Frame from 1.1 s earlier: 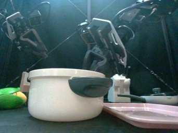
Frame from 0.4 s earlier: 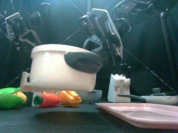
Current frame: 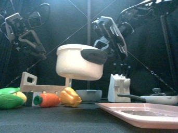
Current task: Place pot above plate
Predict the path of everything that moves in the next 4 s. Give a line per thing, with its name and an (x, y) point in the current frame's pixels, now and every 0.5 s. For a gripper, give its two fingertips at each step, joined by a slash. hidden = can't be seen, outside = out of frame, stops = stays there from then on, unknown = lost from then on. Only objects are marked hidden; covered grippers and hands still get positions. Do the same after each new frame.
cream pot with dark handles: (80, 62) (95, 79) (104, 91) (105, 93) (105, 95) (103, 95) stops
right gripper: (94, 58)/(96, 59) (104, 75)/(106, 75) (110, 86)/(112, 87) (111, 88)/(113, 88) (111, 90)/(113, 90) (110, 90)/(111, 90) (109, 90)/(111, 90) (108, 89)/(111, 90) (107, 89)/(111, 90)

